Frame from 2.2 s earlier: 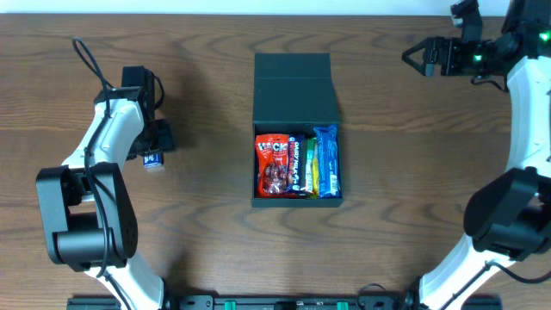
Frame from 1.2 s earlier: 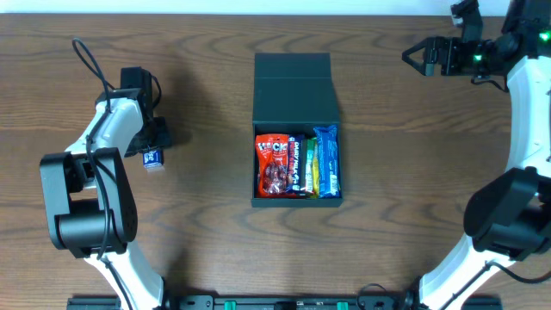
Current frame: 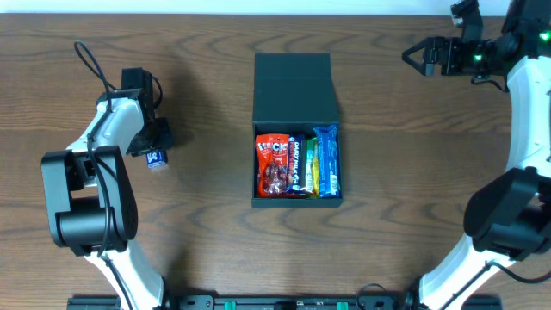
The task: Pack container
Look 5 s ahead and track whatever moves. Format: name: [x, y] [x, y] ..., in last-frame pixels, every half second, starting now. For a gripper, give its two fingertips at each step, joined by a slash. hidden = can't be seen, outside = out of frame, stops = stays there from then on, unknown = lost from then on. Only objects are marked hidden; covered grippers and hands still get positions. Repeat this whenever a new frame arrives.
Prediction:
blue Eclipse gum pack: [155, 151] [160, 120] [179, 102] [250, 137] [277, 156] [277, 161] stops
robot's left gripper: [146, 150]/[160, 148] [146, 155]/[160, 152] [184, 80]/[199, 79] [268, 127]/[283, 128] [266, 160]/[281, 160] [260, 158]/[288, 159] [273, 91]/[275, 91] [226, 82]/[227, 82] [236, 97]/[237, 97] [248, 98]/[249, 98] [251, 101]/[252, 101]
robot's right gripper: [404, 55]/[434, 55] [404, 55]/[434, 55] [405, 53]/[435, 53] [405, 53]/[435, 53] [405, 53]/[435, 53] [405, 53]/[435, 53] [409, 53]/[431, 53] [384, 92]/[385, 92] [369, 94]/[369, 94] [349, 105]/[349, 105] [342, 109]/[342, 109]

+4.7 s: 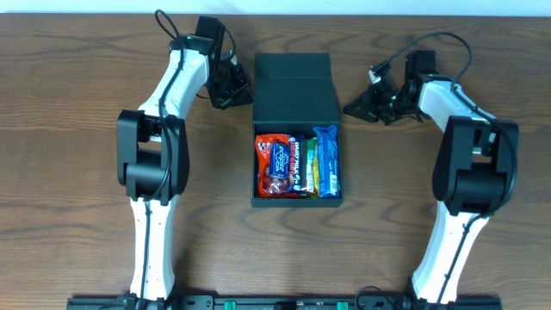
dark green box with hinged lid: [296, 131] [296, 131] [296, 129] [297, 118] [299, 112] [300, 117] [301, 125] [299, 165] stops
robot's left gripper: [251, 101]/[251, 100] [252, 102]/[252, 102] [253, 99]/[254, 99] [258, 90]/[259, 90] [259, 58]/[260, 57] [264, 81]/[264, 81] [264, 92]/[264, 92] [248, 76]/[249, 77] [237, 71]/[237, 71] [200, 66]/[242, 69] [199, 66]/[242, 69]
robot's right gripper: [345, 110]/[345, 110] [335, 114]/[335, 114] [326, 99]/[326, 99] [326, 86]/[326, 86] [334, 67]/[334, 67] [345, 82]/[345, 82] [349, 93]/[349, 93] [346, 94]/[346, 94] [350, 87]/[350, 87] [345, 81]/[375, 74] [345, 81]/[376, 74]

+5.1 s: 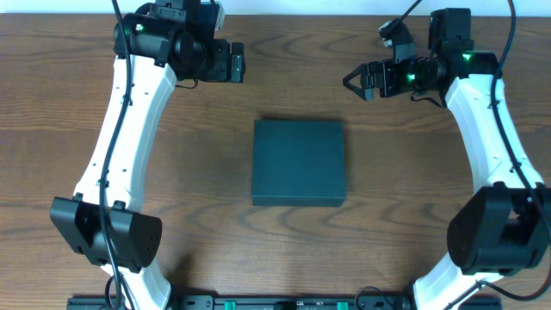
robot's left gripper: [199, 66]/[242, 69] [197, 78]/[239, 81] [170, 83]/[219, 88] [130, 161]/[182, 164] [128, 193]/[172, 185] [123, 208]/[163, 193] stops
robot's right gripper: [345, 81]/[376, 74] [345, 81]/[376, 74] [345, 81]/[376, 74] [346, 80]/[376, 73] [346, 80]/[376, 73] [346, 80]/[376, 73] [346, 80]/[376, 73] [346, 80]/[376, 73] [362, 70]/[409, 50] [380, 155]/[432, 137] [381, 189]/[429, 181]

